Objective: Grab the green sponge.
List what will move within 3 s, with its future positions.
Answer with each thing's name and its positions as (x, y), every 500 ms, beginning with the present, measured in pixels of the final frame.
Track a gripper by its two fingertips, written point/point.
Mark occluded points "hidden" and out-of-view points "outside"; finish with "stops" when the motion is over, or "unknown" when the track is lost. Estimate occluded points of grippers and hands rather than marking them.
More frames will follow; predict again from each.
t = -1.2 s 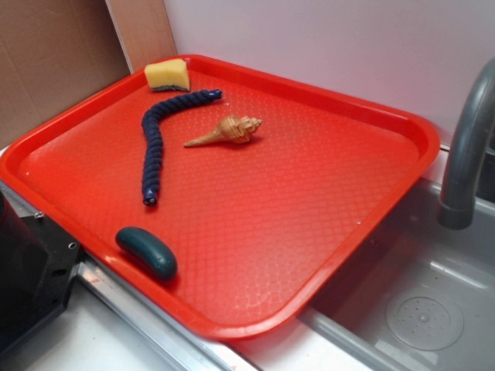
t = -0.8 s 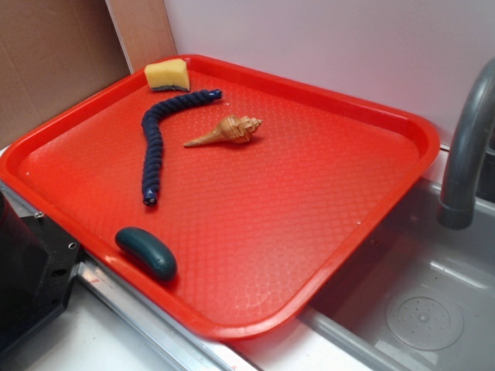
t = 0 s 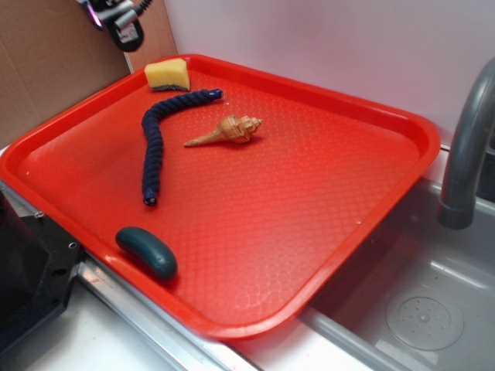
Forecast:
yellow sponge with green scouring pad: (167, 75) (167, 75) (166, 74) (166, 73) (163, 73) (157, 74) (152, 76)
dark blue rope: (152, 128) (152, 128) (152, 128) (152, 128) (152, 131) (150, 138) (148, 145)
black robot gripper: (131, 48)/(118, 17) (146, 63)/(134, 32) (156, 75)/(147, 43) (167, 87)/(160, 54) (171, 93)/(165, 61) (164, 89)/(159, 63) (157, 85)/(152, 65)

